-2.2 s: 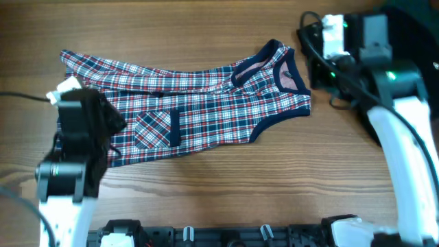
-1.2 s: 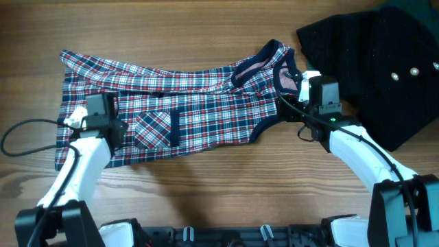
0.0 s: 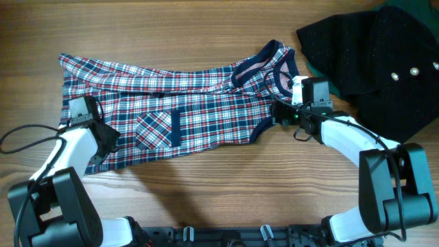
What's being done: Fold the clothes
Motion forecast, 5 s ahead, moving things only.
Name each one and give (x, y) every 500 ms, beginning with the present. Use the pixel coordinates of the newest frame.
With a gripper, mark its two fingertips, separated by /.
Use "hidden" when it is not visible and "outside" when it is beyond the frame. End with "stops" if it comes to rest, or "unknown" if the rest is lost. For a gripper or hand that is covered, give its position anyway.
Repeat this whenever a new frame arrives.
plaid sleeveless dress: (173, 111) (176, 115) (180, 118) (183, 122) stops
robot's left gripper: (106, 148)/(106, 148) (111, 153)/(111, 153) (92, 145)/(92, 145) (83, 103)/(84, 100) (90, 92)/(92, 89) (94, 92)/(97, 89) (105, 88)/(106, 87) (119, 85)/(120, 84) (116, 86)/(117, 84) (65, 51)/(72, 42) (65, 53)/(88, 41)
robot's right gripper: (272, 110)/(297, 109) (279, 119)/(302, 126) (290, 98)/(318, 108) (263, 78)/(290, 80) (257, 80)/(283, 82) (262, 80)/(281, 84) (264, 66)/(264, 66) (253, 59)/(279, 66) (256, 67)/(285, 70) (253, 65)/(283, 63) (263, 42)/(297, 40)

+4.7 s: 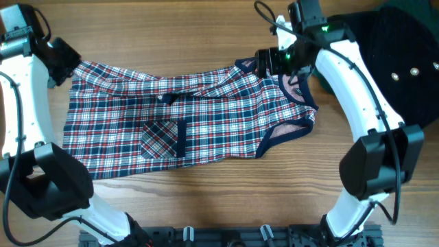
plaid sleeveless dress: (184, 120) (184, 120) (184, 120) (184, 120) (180, 115) (173, 108) (169, 103) (169, 103) (169, 103) (169, 103) (171, 99)
robot's left gripper: (66, 72)/(75, 62) (68, 61)/(89, 50) (70, 64)/(85, 55) (82, 74)/(92, 67) (87, 73)/(95, 67) (94, 64)/(94, 64) (73, 31)/(94, 15) (89, 49)/(113, 31) (101, 43)/(126, 25) stops
robot's right gripper: (255, 70)/(285, 68) (259, 49)/(292, 47) (259, 50)/(291, 48) (259, 49)/(291, 47) (259, 49)/(291, 46) (259, 49)/(291, 46) (260, 51)/(292, 49) (249, 47)/(279, 47) (226, 58)/(252, 62) (227, 62)/(243, 64) (233, 58)/(234, 58)

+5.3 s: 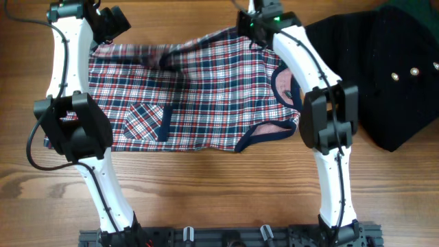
plaid sleeveless dress: (173, 96) (182, 87) (185, 83) stops
robot's left gripper: (98, 43)/(125, 26) (103, 41)/(131, 25) (90, 47)/(118, 31) (97, 63)/(124, 49) (112, 68)/(112, 68) (115, 86)/(115, 85) (75, 69)/(75, 68) (86, 91)/(87, 91) (97, 102)/(97, 102) (108, 112)/(108, 112) (112, 126)/(112, 126)
robot's right gripper: (243, 22)/(243, 22) (254, 13)/(283, 17) (236, 32)/(266, 32) (215, 54)/(245, 51) (219, 59)/(245, 56) (248, 69)/(248, 69) (297, 63)/(298, 63) (296, 56)/(296, 56) (280, 78)/(280, 78) (279, 92)/(280, 92) (280, 94)/(280, 94)

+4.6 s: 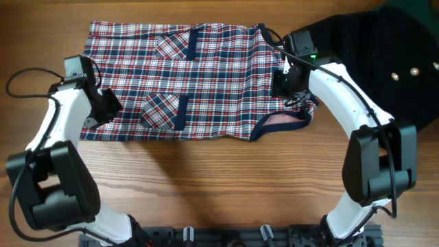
plaid sleeveless dress: (185, 83) (185, 83) (165, 95) stops
robot's left gripper: (110, 115)/(110, 115) (111, 127)/(111, 127) (85, 140)/(85, 140) (85, 140)/(86, 140) (86, 140)/(86, 140) (89, 118)/(90, 117) (110, 68)/(118, 64) (110, 32)/(118, 29) (118, 44)/(123, 42) (117, 43)/(122, 42) (110, 47)/(123, 40)
robot's right gripper: (280, 92)/(280, 92) (280, 94)/(280, 94) (281, 103)/(281, 103) (275, 127)/(276, 127) (289, 124)/(289, 124) (287, 75)/(296, 77) (263, 54)/(295, 56) (253, 48)/(284, 45) (254, 61)/(287, 58) stops

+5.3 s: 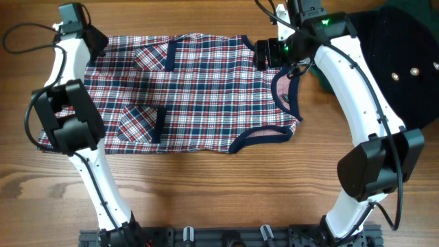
robot's left gripper: (93, 50)/(101, 41) (97, 47)/(102, 41) (98, 40)/(98, 40) (96, 17)/(102, 10) (100, 41)/(120, 22) (110, 35)/(114, 33) (118, 45)/(118, 45) (114, 20)/(114, 20) (106, 37)/(117, 31) (82, 60)/(114, 44) (82, 78)/(120, 61)
robot's right gripper: (255, 62)/(287, 59) (255, 62)/(287, 59) (255, 62)/(287, 59) (255, 63)/(287, 59) (255, 61)/(287, 58) (254, 57)/(286, 54) (254, 56)/(286, 54) (254, 56)/(286, 55) (252, 53)/(284, 52) (274, 65)/(308, 65) (282, 68)/(319, 68)

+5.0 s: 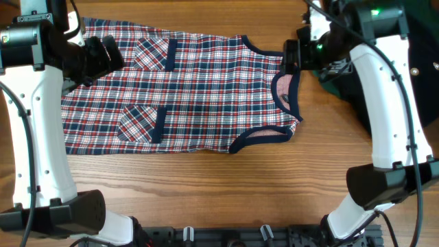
robot's left gripper: (82, 78)/(120, 61) (99, 96)/(134, 82) (58, 123)/(86, 96) (58, 152)/(83, 122) (46, 155)/(62, 122) (34, 162)/(42, 128) (43, 164)/(52, 132) (41, 160)/(49, 131) (44, 157)/(50, 133) (47, 140)/(47, 140) (47, 140)/(47, 140)
robot's right gripper: (282, 68)/(319, 68) (221, 99)/(256, 92) (250, 99)/(284, 102) (282, 109)/(318, 122) (273, 117)/(304, 129) (283, 112)/(310, 129) (282, 121)/(309, 137) (282, 121)/(308, 138) (281, 123)/(308, 140) (281, 127)/(305, 142) (282, 128)/(300, 139)

